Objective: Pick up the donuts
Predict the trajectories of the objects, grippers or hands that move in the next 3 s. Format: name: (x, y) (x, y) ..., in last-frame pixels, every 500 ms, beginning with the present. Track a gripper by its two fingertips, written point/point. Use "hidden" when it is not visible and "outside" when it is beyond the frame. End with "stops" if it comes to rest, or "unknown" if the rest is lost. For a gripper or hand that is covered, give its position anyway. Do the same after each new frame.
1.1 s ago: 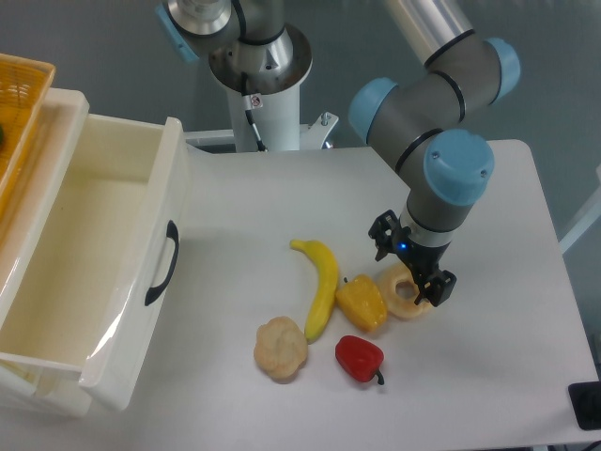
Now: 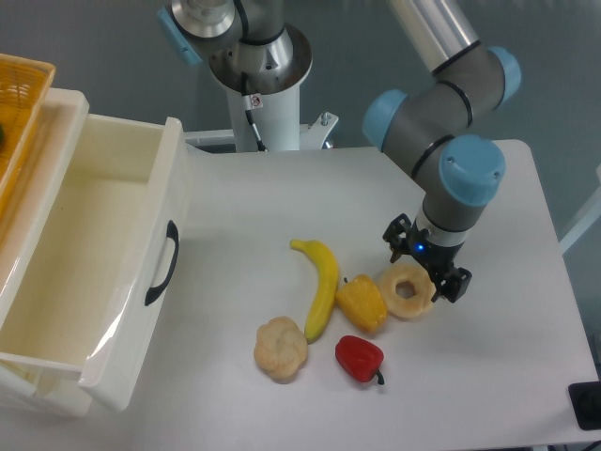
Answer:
tan ring donut: (407, 291) (407, 291) (407, 291) (407, 291) (412, 292) (430, 293) (447, 295)
gripper: (436, 295)/(398, 260) (449, 298)/(409, 266) (455, 311)/(414, 282) (452, 318)/(415, 291) (438, 313)/(417, 298) (443, 307)/(431, 298) (476, 305)/(463, 296)

